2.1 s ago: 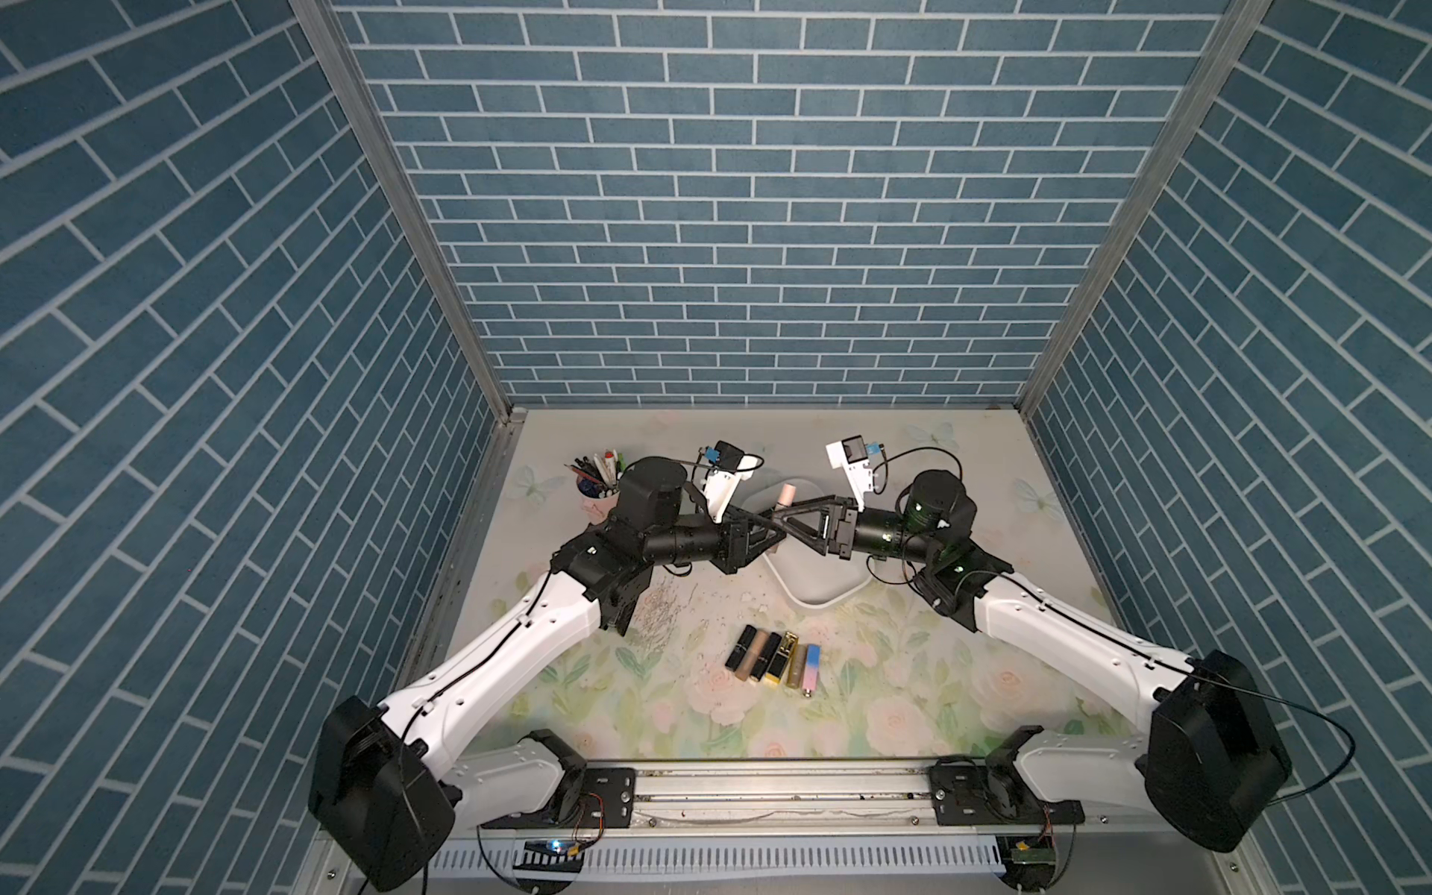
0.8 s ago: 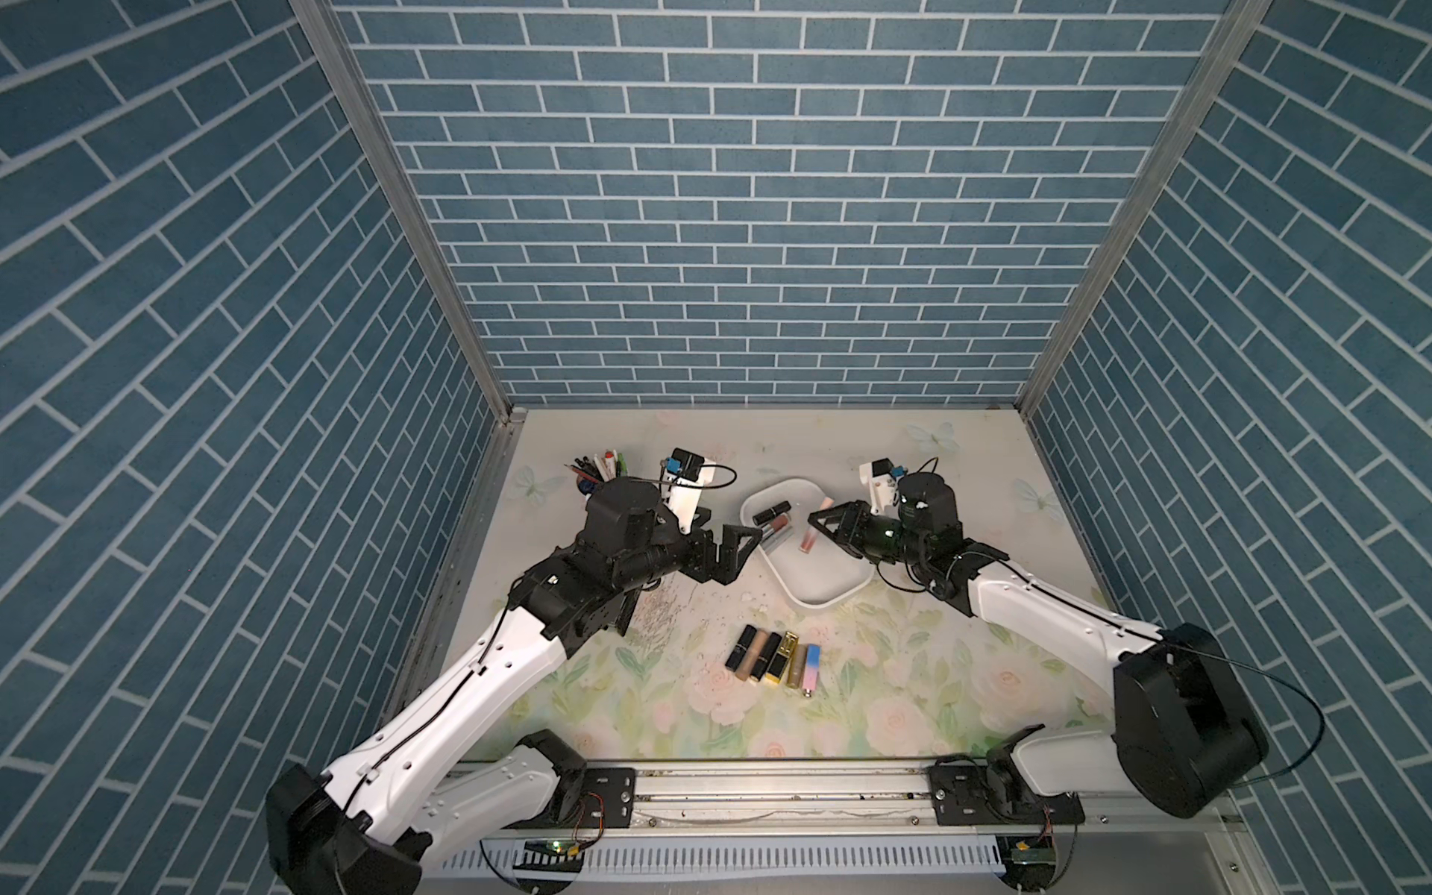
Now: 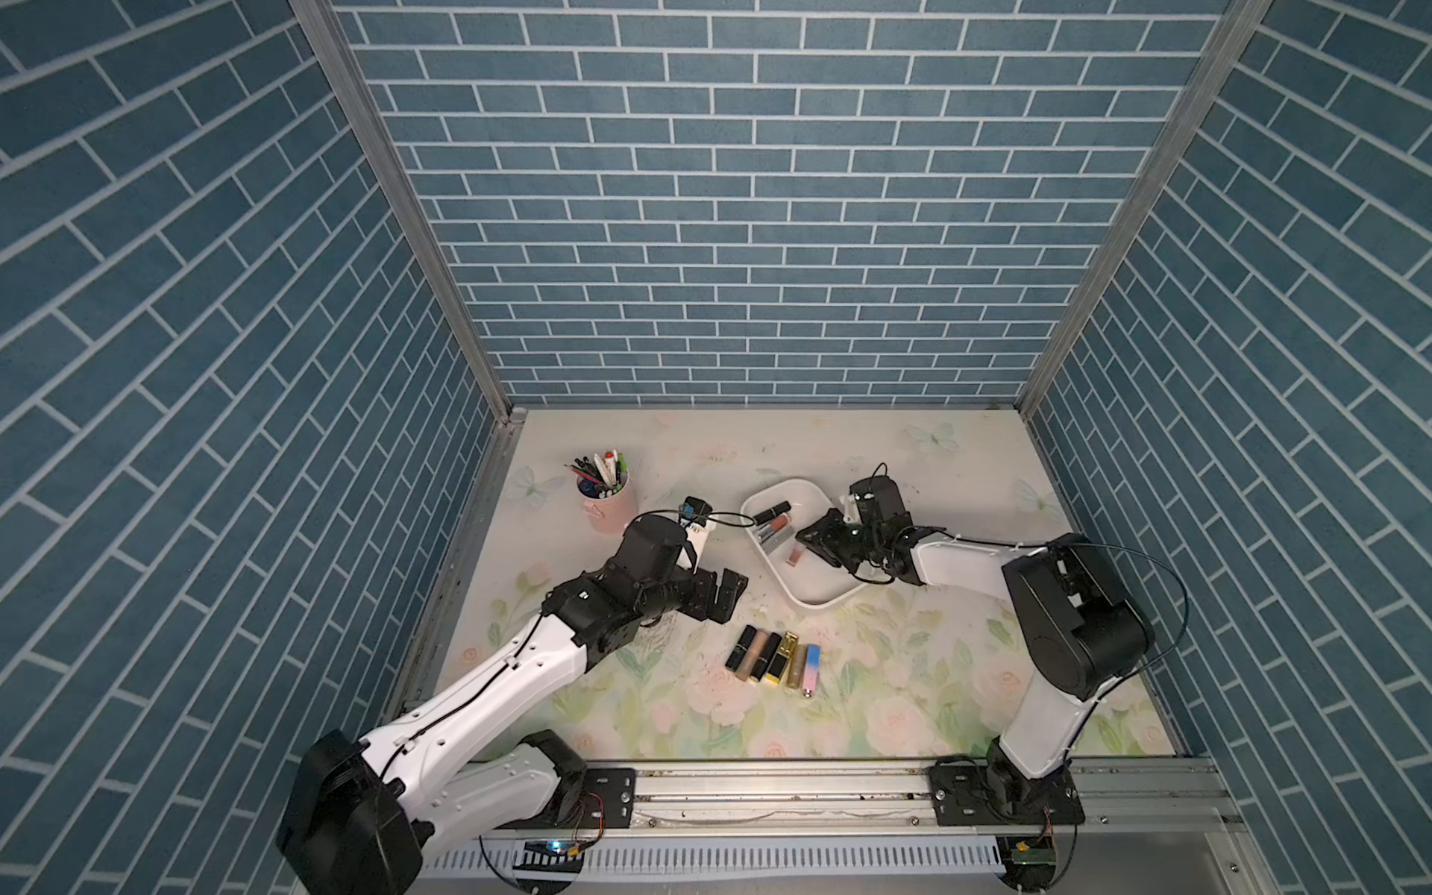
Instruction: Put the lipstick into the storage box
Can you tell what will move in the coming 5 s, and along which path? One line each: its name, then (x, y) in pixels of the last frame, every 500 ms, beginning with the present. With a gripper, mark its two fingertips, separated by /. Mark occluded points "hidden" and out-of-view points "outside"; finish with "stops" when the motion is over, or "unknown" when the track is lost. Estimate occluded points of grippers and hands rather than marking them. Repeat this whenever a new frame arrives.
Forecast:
black lipstick: (741, 647) (741, 647) (741, 647) (741, 647) (741, 647) (741, 647) (741, 647) (741, 647) (741, 647) (737, 626) (745, 587)
robot's left gripper: (695, 562)/(746, 582) (690, 565)/(742, 587) (689, 564)/(741, 586) (689, 562)/(741, 584) (701, 577)/(752, 600) (710, 612)/(744, 627) (716, 634)/(745, 648) (717, 641)/(743, 654) (717, 646)/(736, 656) (722, 644)/(733, 650) (726, 591)/(738, 595)
robot's right gripper: (798, 536)/(804, 542) (792, 532)/(798, 538) (789, 525)/(798, 535) (791, 507)/(802, 521) (788, 494)/(801, 504) (810, 529)/(825, 532) (820, 538)/(835, 541) (821, 543)/(837, 546) (822, 543)/(837, 546) (822, 550)/(837, 552) (815, 558)/(830, 560)

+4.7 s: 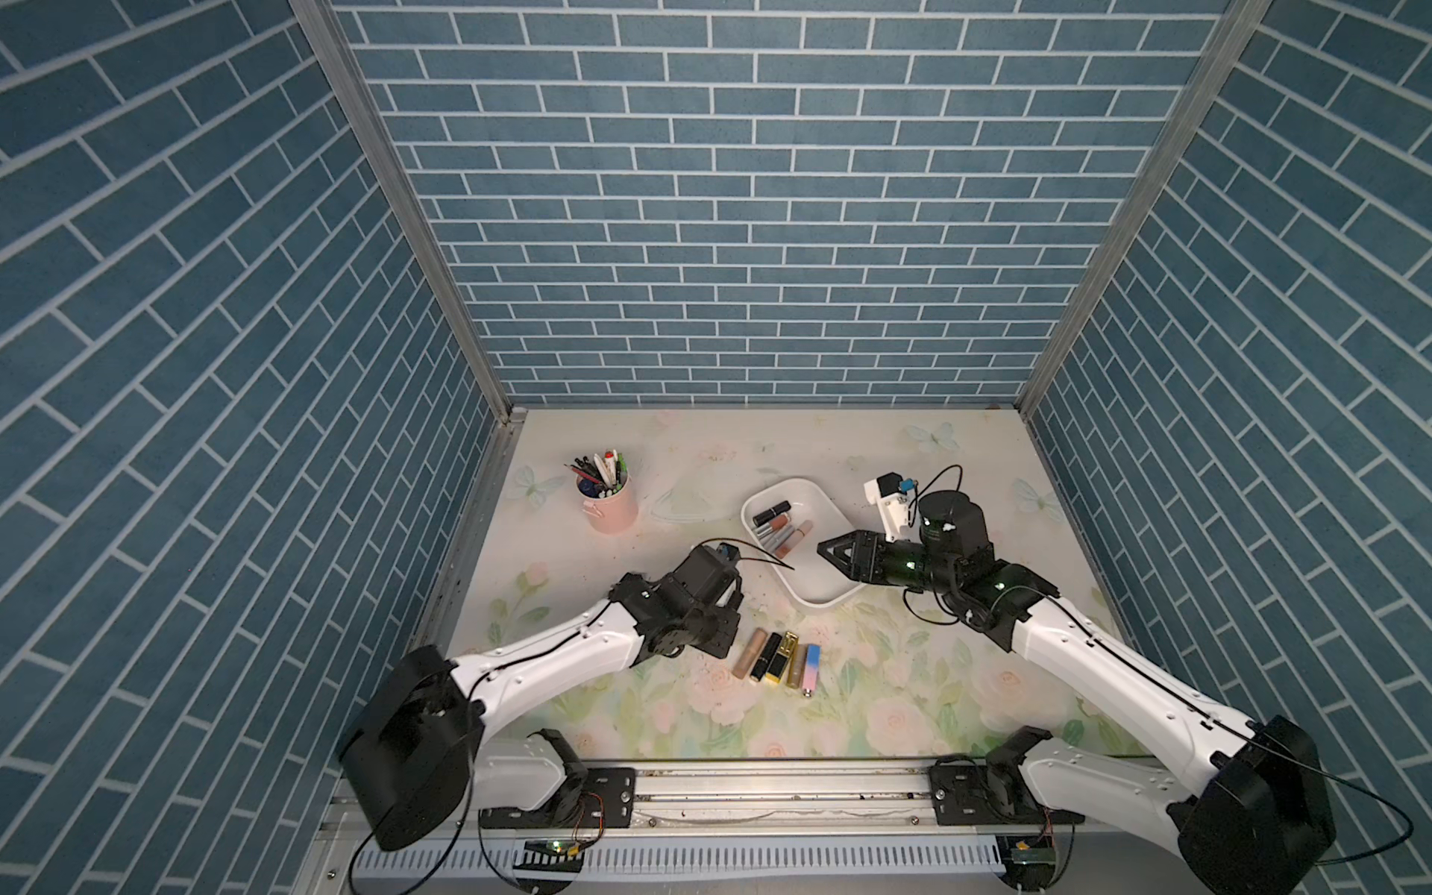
black lipstick: (734, 609) (754, 568) (783, 535) (792, 528) (792, 528) (792, 528) (792, 526) (797, 526) (819, 557) (817, 559) (808, 541)
robot's left gripper: (719, 622)/(731, 627) (742, 584)/(753, 588) (778, 553)/(786, 557) (784, 546)/(793, 550) (787, 541)/(796, 546) (787, 540)/(796, 544) (788, 539)/(796, 543) (760, 528)/(802, 545) (708, 546)/(760, 561) (710, 573)/(762, 592) (711, 578)/(762, 600)
robot's right gripper: (819, 548)/(834, 551) (808, 547)/(820, 546) (789, 522)/(795, 518) (795, 510)/(808, 505) (794, 515)/(806, 513) (791, 519)/(796, 519) (787, 518)/(789, 518) (796, 517)/(799, 518) (819, 540)/(825, 545) (817, 544)/(824, 551) (808, 528)/(815, 535)

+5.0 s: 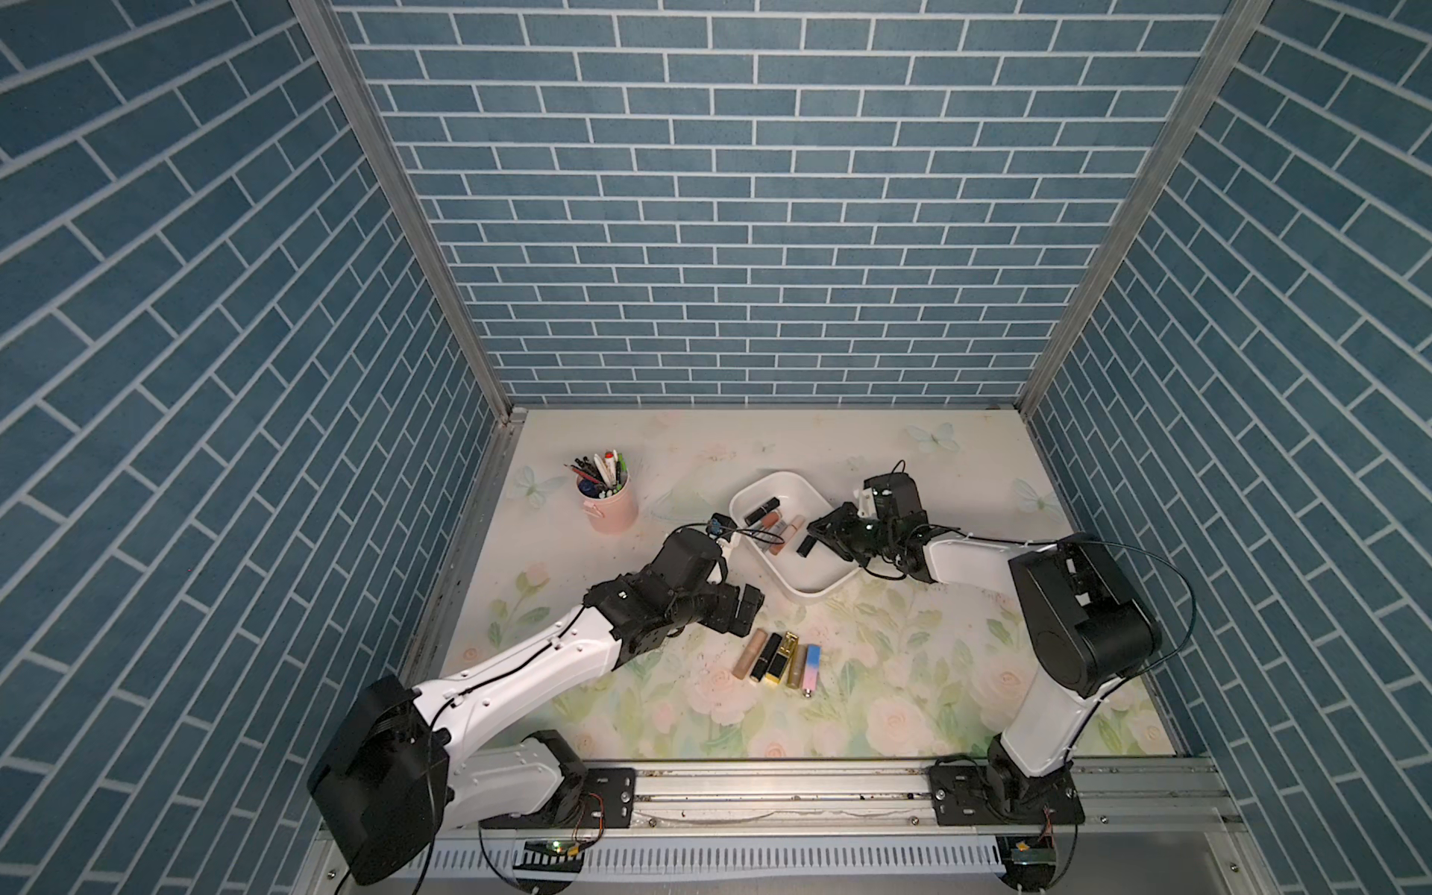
tan lipstick tube: (750, 653) (750, 653) (750, 653) (750, 653) (750, 653) hidden hidden hidden hidden (736, 606) (781, 559)
robot's left gripper: (711, 578)/(762, 600) (711, 579)/(762, 600) (708, 579)/(760, 600) (713, 589)/(756, 607) (729, 623)/(762, 642) (733, 631)/(761, 648) (731, 639)/(756, 656) (729, 646)/(751, 661) (733, 647)/(742, 654) (728, 614)/(739, 619) (776, 570)/(785, 576)
robot's right gripper: (808, 528)/(815, 535) (806, 525)/(815, 535) (800, 527)/(812, 540) (827, 486)/(841, 492) (836, 524)/(852, 527) (838, 530)/(853, 533) (838, 531)/(854, 534) (837, 532)/(853, 535) (837, 532)/(852, 535) (822, 531)/(840, 535) (796, 540)/(807, 538)

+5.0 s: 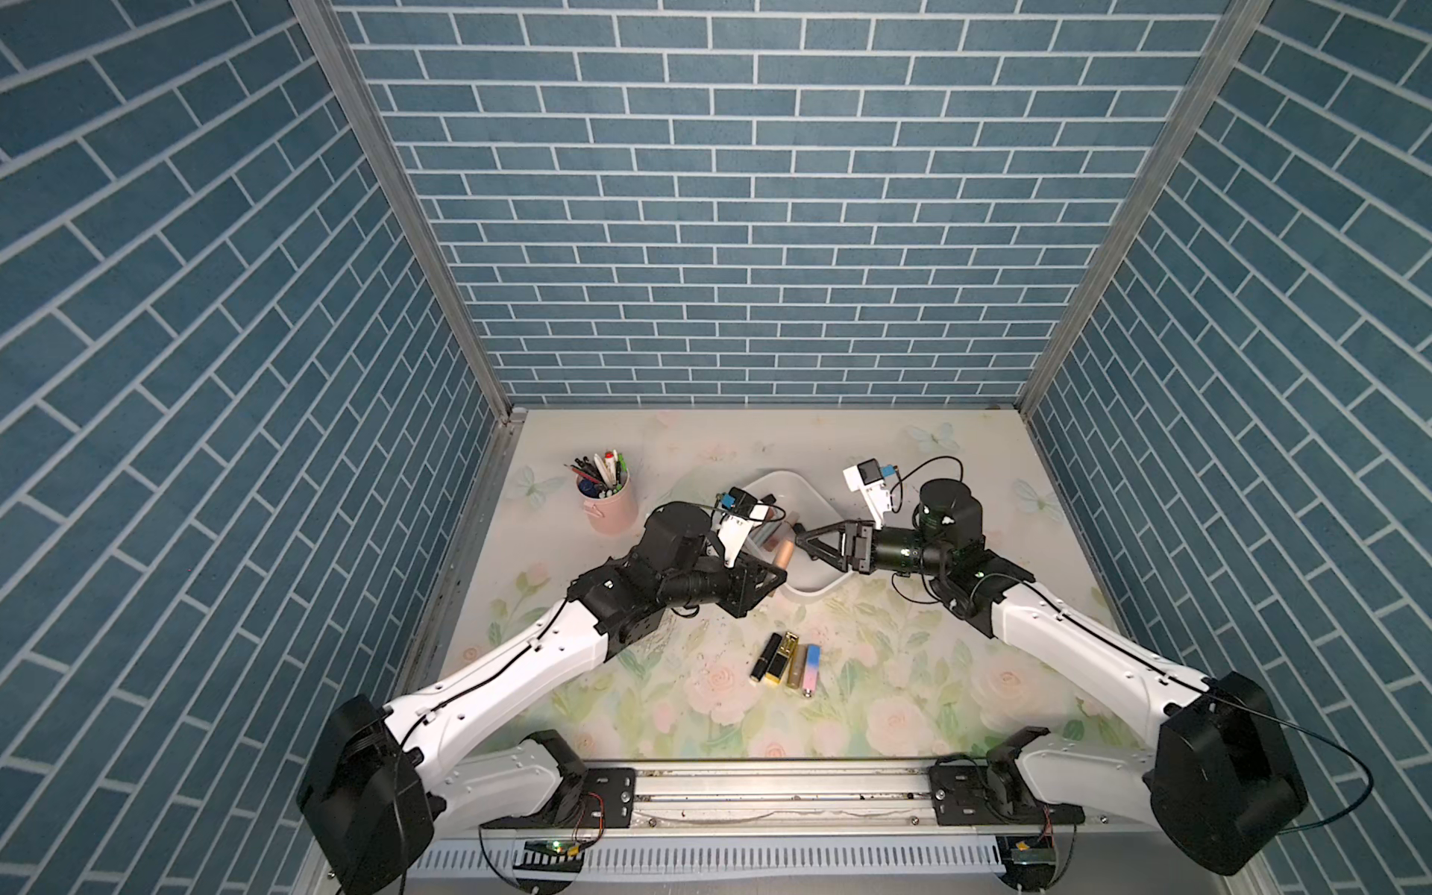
tan lipstick tube: (781, 559) (784, 558) (785, 555) (810, 546) (810, 559) (799, 555) (782, 542) stops
robot's left gripper: (776, 570)/(785, 576) (782, 567)/(791, 573) (767, 558)/(797, 574) (701, 534)/(750, 551) (681, 547)/(732, 561) (676, 551)/(728, 565) (680, 554)/(731, 567) (709, 583)/(755, 601) (733, 643)/(767, 664) (734, 657)/(763, 678) (733, 658)/(761, 678)
robot's right gripper: (796, 540)/(807, 538) (780, 547)/(786, 543) (776, 544)/(779, 542) (806, 528)/(813, 530) (802, 544)/(811, 547) (793, 540)/(807, 544) (790, 538)/(808, 543) (800, 503)/(820, 508) (826, 538)/(847, 541) stops

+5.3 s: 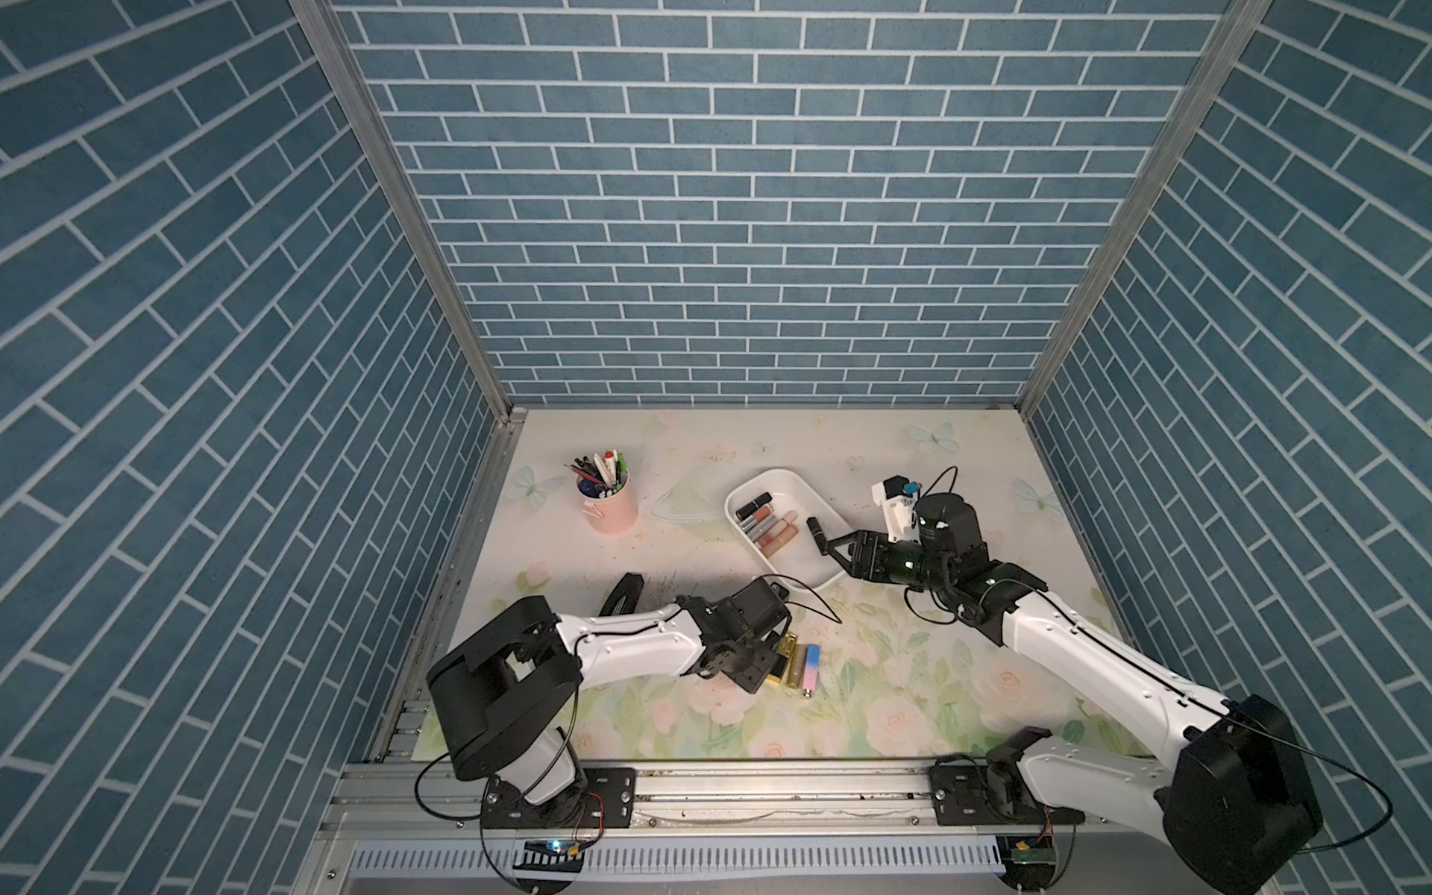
black lipstick with thin band: hidden hidden (741, 571) (757, 544) (761, 533) (761, 533) (767, 527) (790, 526) (805, 547) stops
robot's left gripper: (742, 652)/(766, 671) (751, 649)/(761, 657) (736, 605)/(747, 611) (753, 547)/(762, 551) (760, 544)/(768, 548) (759, 544)/(767, 548) (744, 539)/(777, 555) (707, 537)/(755, 552) (699, 560)/(749, 574) (706, 573)/(756, 589) (706, 573)/(756, 590)
robot's right gripper: (827, 547)/(848, 550) (827, 547)/(848, 550) (817, 541)/(837, 544) (786, 530)/(794, 525) (767, 526)/(772, 518) (755, 530)/(758, 526) (755, 528)/(756, 526) (812, 501)/(818, 504) (807, 532)/(814, 537) (798, 524)/(805, 530) (795, 522)/(805, 531)

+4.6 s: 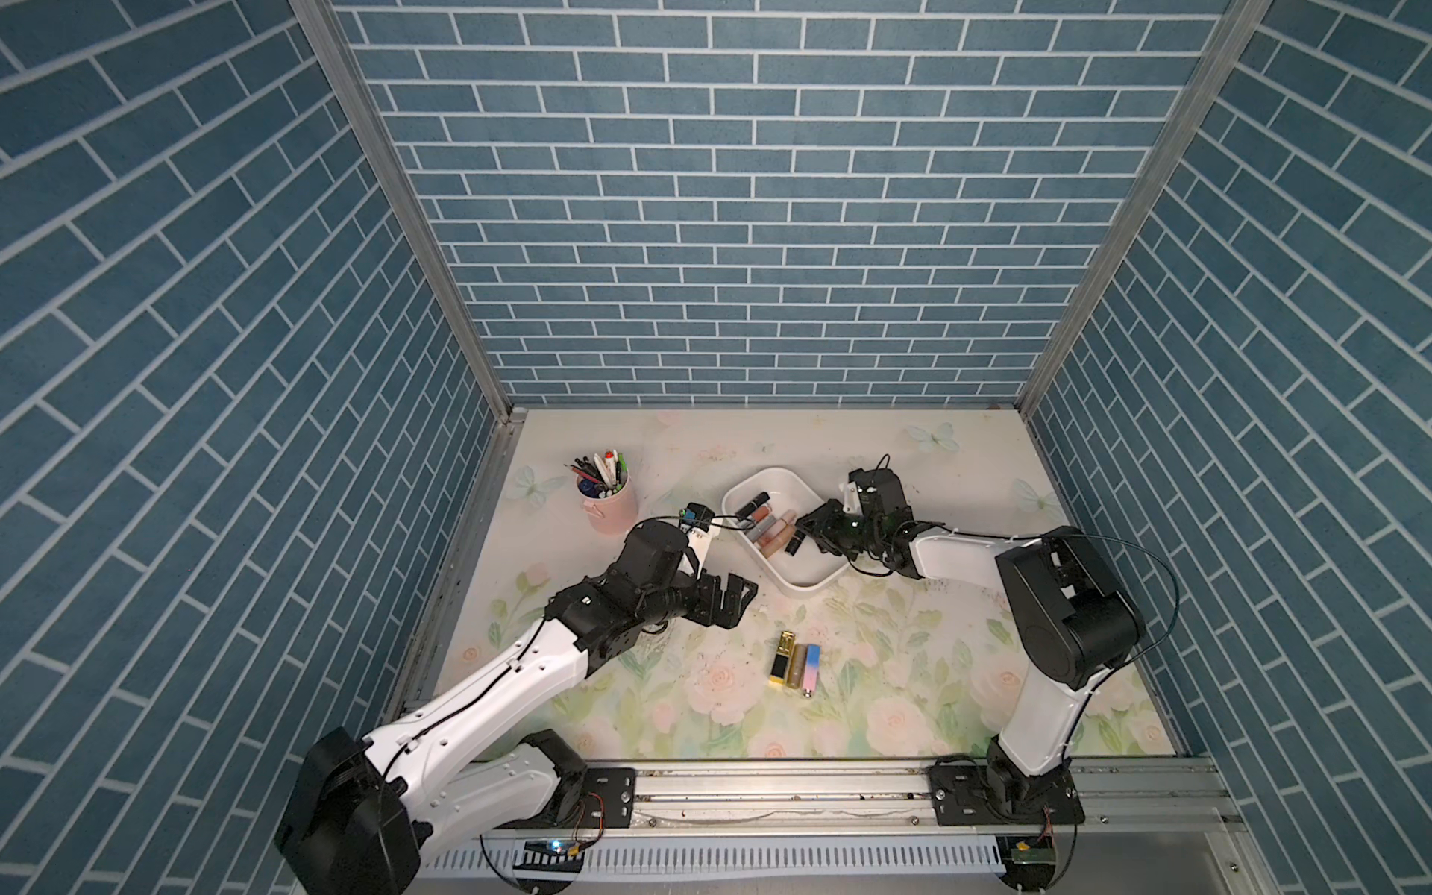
gold and black lipstick: (781, 660) (781, 660) (781, 660) (781, 660) (781, 660) hidden hidden (752, 620) (755, 580) (758, 555) (760, 549)
robot's left gripper: (707, 573)/(756, 590) (706, 575)/(756, 592) (720, 587)/(769, 607) (755, 635)/(792, 655) (768, 639)/(801, 658) (761, 645)/(790, 662) (761, 649)/(780, 661) (750, 647)/(763, 654) (737, 570)/(748, 572) (764, 549)/(771, 553) (767, 545)/(773, 549)
robot's right gripper: (797, 523)/(804, 530) (794, 522)/(806, 531) (793, 500)/(808, 508) (834, 555)/(854, 559) (835, 562)/(854, 566) (835, 564)/(855, 568) (834, 562)/(853, 566) (831, 558)/(850, 561) (796, 534)/(806, 533) (790, 530)/(787, 519) (769, 540)/(763, 527)

